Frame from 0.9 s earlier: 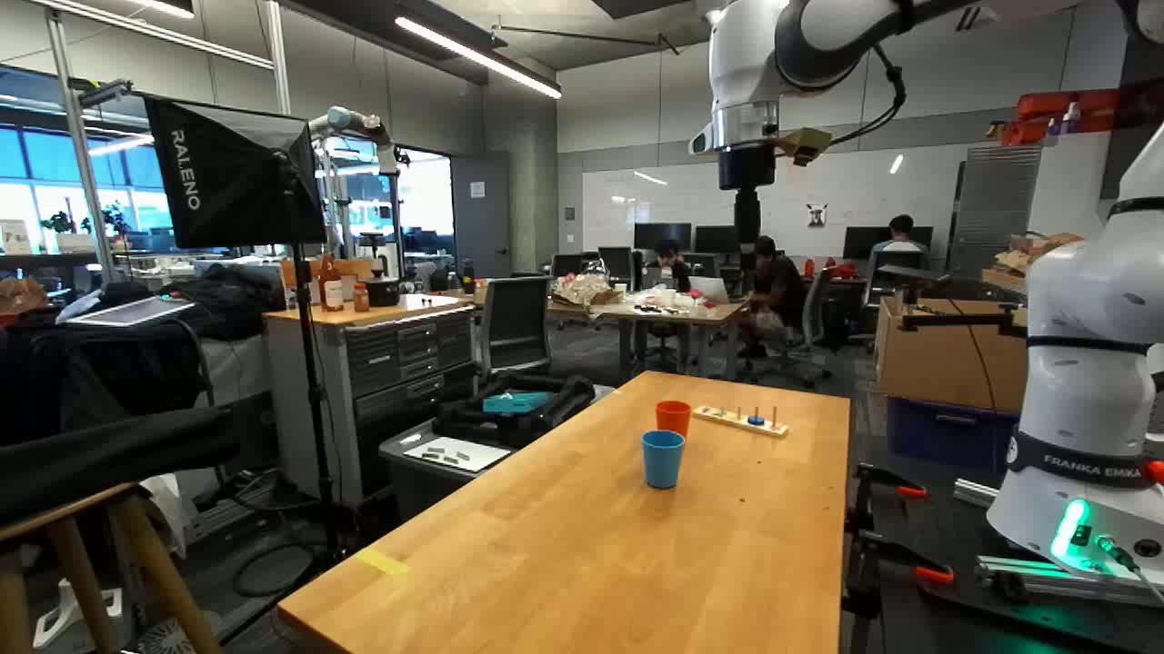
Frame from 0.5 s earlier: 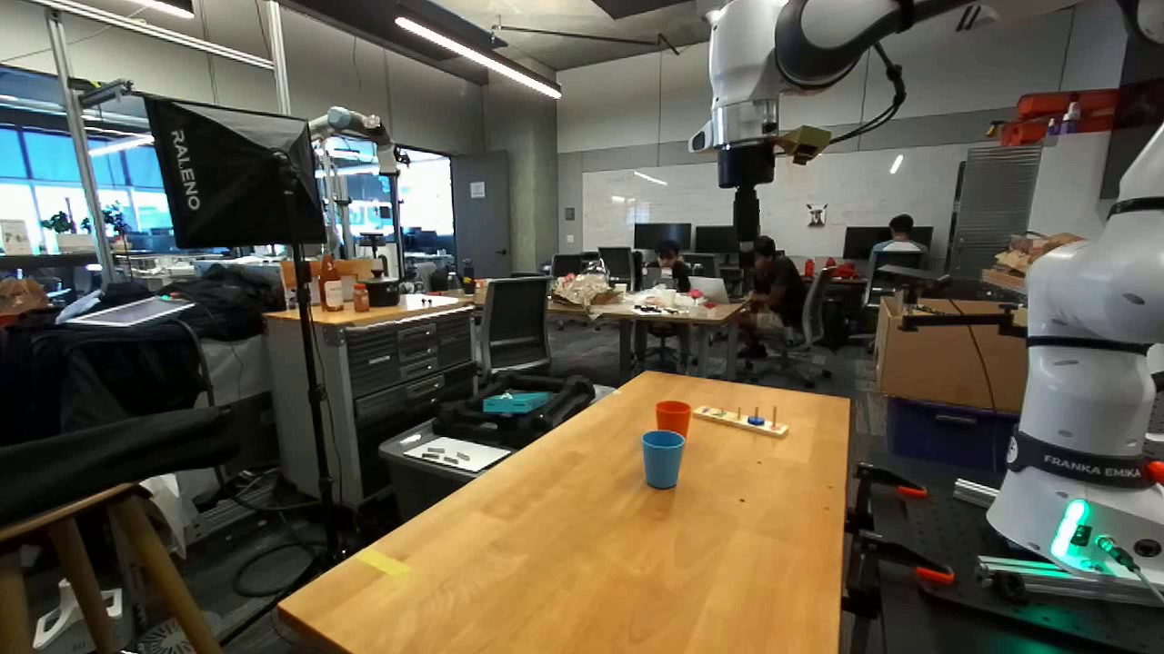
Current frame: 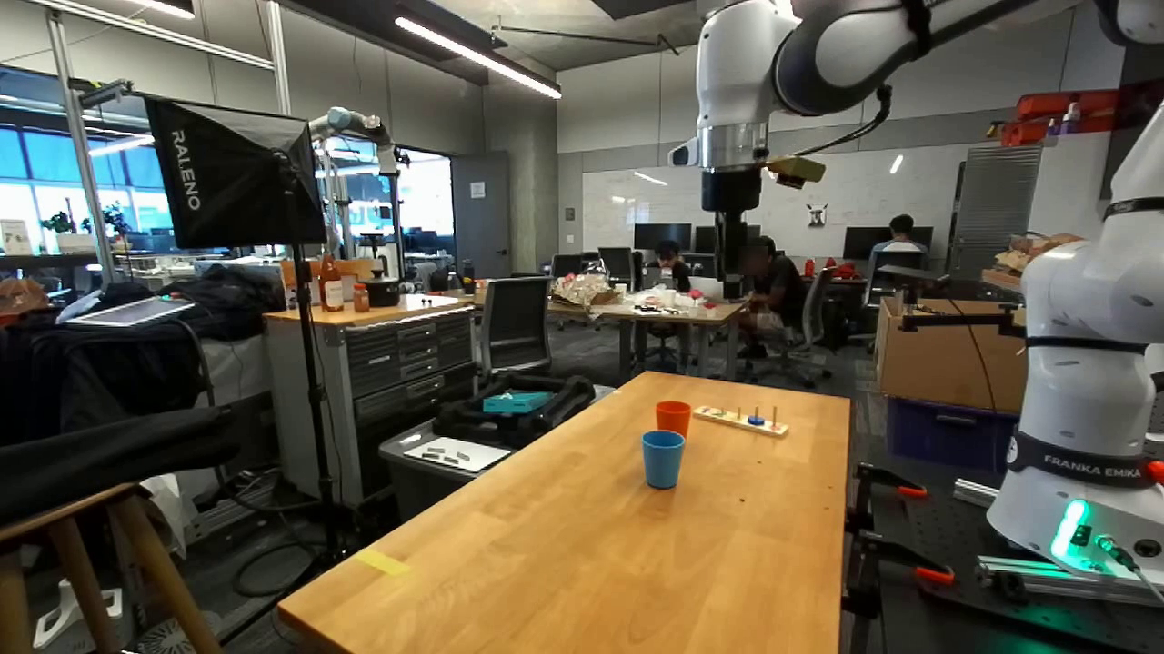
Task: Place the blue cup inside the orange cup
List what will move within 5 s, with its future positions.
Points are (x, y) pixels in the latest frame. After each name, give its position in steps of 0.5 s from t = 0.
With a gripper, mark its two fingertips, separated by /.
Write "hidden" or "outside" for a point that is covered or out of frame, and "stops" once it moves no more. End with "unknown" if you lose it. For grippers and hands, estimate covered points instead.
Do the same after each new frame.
blue cup: (662, 460) (662, 460) (662, 460) (662, 460) (662, 460) (662, 460) (660, 460) (650, 446) (644, 402) (656, 389) (669, 380)
gripper: (725, 278)/(731, 295) (694, 343)/(708, 374) (688, 388)/(701, 420) (686, 416)/(696, 448) (676, 443)/(681, 476) (654, 451)/(656, 479) (659, 469)/(660, 477) (650, 458)/(649, 460) (642, 413)/(641, 415) (657, 381)/(656, 383) (677, 377)/(676, 379)

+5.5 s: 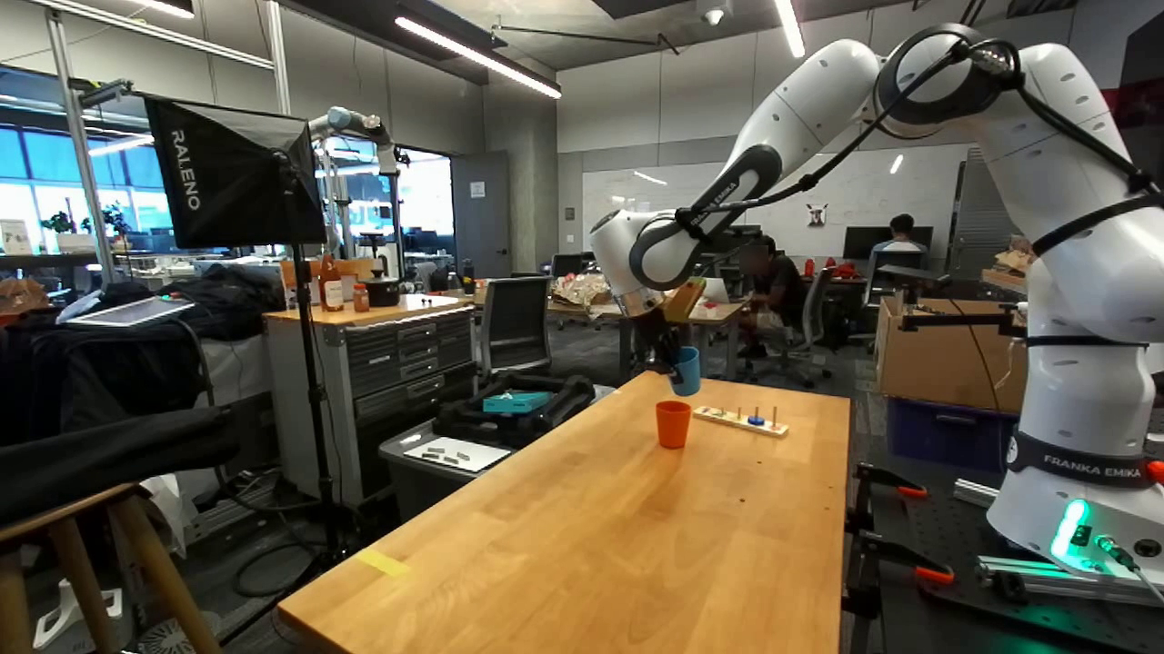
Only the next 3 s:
blue cup: (684, 371) (680, 388) (677, 405) (675, 416) stops
gripper: (680, 379)/(679, 381) (675, 386)/(674, 388) (674, 388)/(671, 393) (672, 382)/(663, 403) (672, 390)/(670, 413) (676, 371)/(681, 395) (656, 353)/(651, 379)

